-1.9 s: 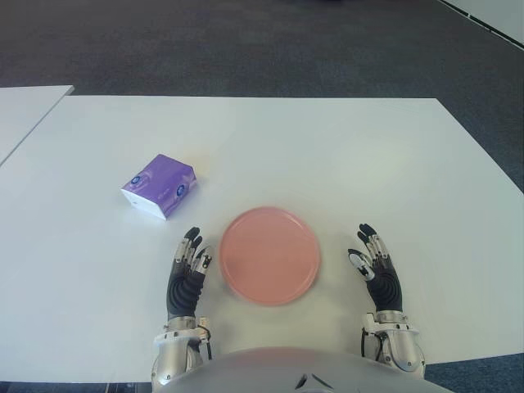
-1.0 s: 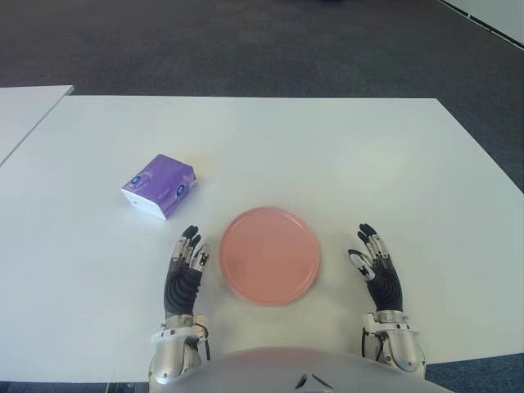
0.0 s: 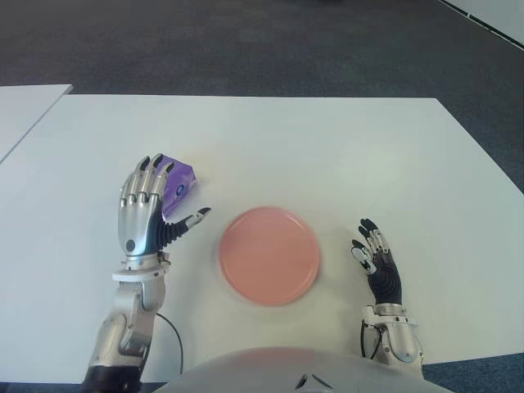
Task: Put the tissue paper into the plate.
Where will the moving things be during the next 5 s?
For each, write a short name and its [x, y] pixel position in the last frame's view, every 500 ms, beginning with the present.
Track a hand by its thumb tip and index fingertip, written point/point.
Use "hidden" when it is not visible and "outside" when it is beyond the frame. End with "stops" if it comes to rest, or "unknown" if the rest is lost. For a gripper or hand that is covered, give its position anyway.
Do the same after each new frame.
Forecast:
left robot hand: [210, 209]/[173, 163] [202, 192]/[173, 147] [206, 188]/[180, 143] [209, 184]/[183, 141] [208, 184]/[183, 143] [209, 185]/[185, 144] [207, 185]/[184, 145] [205, 185]/[182, 145] [202, 185]/[181, 144] [197, 185]/[175, 145] [194, 186]/[170, 149]
right robot hand: [353, 248]/[366, 219] [353, 246]/[367, 218] [355, 246]/[368, 218] [357, 246]/[370, 218] [359, 245]/[372, 216] [360, 244]/[374, 215] [361, 243]/[375, 213] [364, 242]/[378, 212] [366, 242]/[380, 212] [366, 242]/[381, 212] [369, 244]/[384, 214]

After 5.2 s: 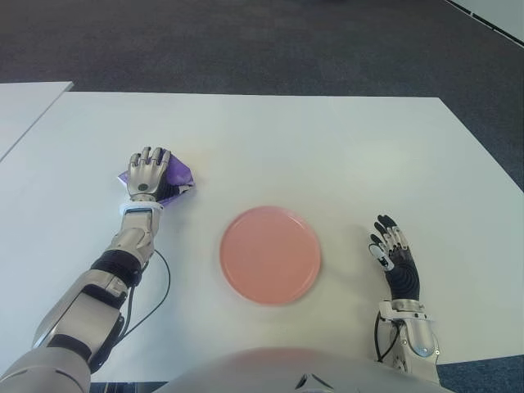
left robot hand: [193, 187]/[169, 151] [193, 184]/[168, 153] [192, 181]/[166, 153] [192, 181]/[163, 152] [192, 186]/[163, 154] [191, 188]/[162, 156] [191, 188]/[162, 156] [190, 189]/[161, 159] [189, 190]/[160, 162] stops
right robot hand: [370, 245]/[385, 215] [373, 246]/[388, 217] [379, 247]/[393, 218] [396, 247]/[405, 219] [405, 246]/[416, 219] [418, 246]/[430, 219] [434, 247]/[446, 219] [446, 249]/[459, 219] [455, 251]/[469, 219] stops

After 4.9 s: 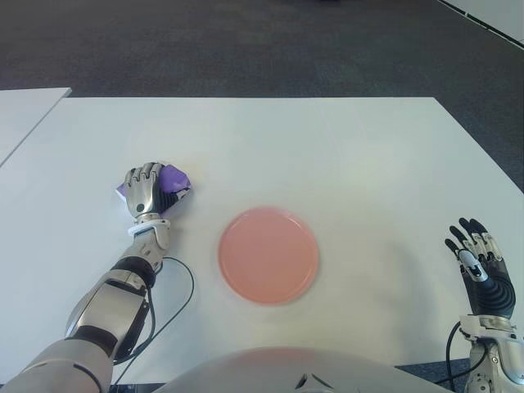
purple tissue pack: [153, 188] [157, 189] [170, 190] [194, 187] [215, 185] [247, 198] [276, 212] [291, 225] [290, 232] [285, 236] [281, 240]
left robot hand: [188, 191]/[160, 165] [191, 191]/[164, 165] [202, 193]/[178, 165] [226, 192]/[204, 156] [247, 196]/[232, 153] [277, 217]/[270, 170] [305, 236]/[303, 187] [322, 248]/[318, 199] [320, 253]/[316, 205] [315, 256]/[311, 210] [310, 259]/[307, 215]
right robot hand: [459, 251]/[472, 219] [456, 249]/[468, 219] [449, 248]/[462, 219] [438, 247]/[450, 219] [427, 248]/[438, 219] [421, 247]/[433, 219] [413, 246]/[425, 219] [408, 247]/[421, 219] [409, 247]/[422, 220] [412, 247]/[424, 220] [414, 247]/[426, 220]

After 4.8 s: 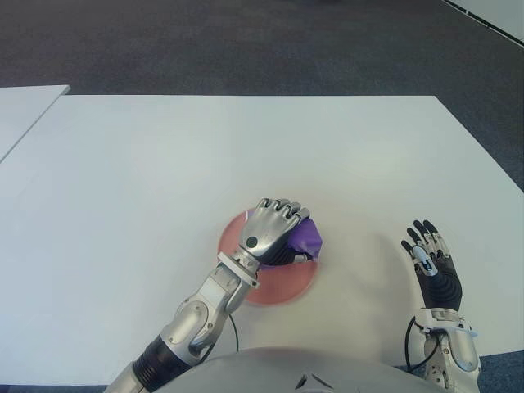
purple tissue pack: [282, 238] [279, 243] [278, 246] [277, 250] stops
left robot hand: [311, 258]/[308, 213] [309, 262]/[305, 217] [308, 264]/[302, 220] [314, 268]/[305, 213] [320, 270]/[307, 206] [321, 264]/[302, 202] [311, 253]/[290, 192] [266, 233]/[244, 196] [235, 231]/[215, 206] [216, 241]/[198, 219] [196, 251]/[181, 232]
right robot hand: [413, 246]/[426, 220] [416, 247]/[427, 221] [418, 247]/[427, 221] [416, 246]/[426, 220] [415, 246]/[425, 219] [415, 246]/[425, 220] [413, 246]/[425, 221] [411, 247]/[420, 221] [402, 247]/[408, 217] [387, 247]/[390, 211] [373, 247]/[372, 205]

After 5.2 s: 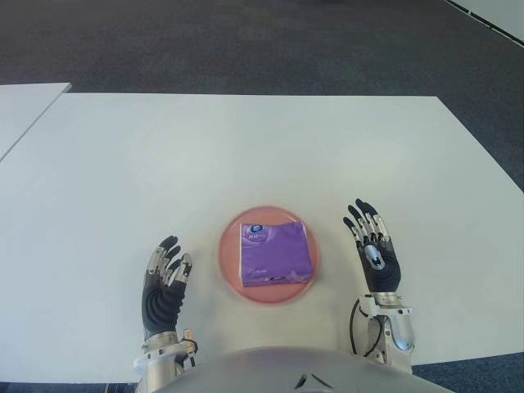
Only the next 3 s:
left robot hand: [188, 255]/[174, 237] [196, 255]/[174, 237] [202, 254]/[186, 237] [214, 235]/[196, 217] stops
right robot hand: [367, 246]/[364, 203] [377, 242]/[371, 203] [354, 242]/[344, 214] [327, 241]/[327, 201] [323, 244]/[327, 206] [319, 247]/[327, 211] [316, 250]/[327, 215]

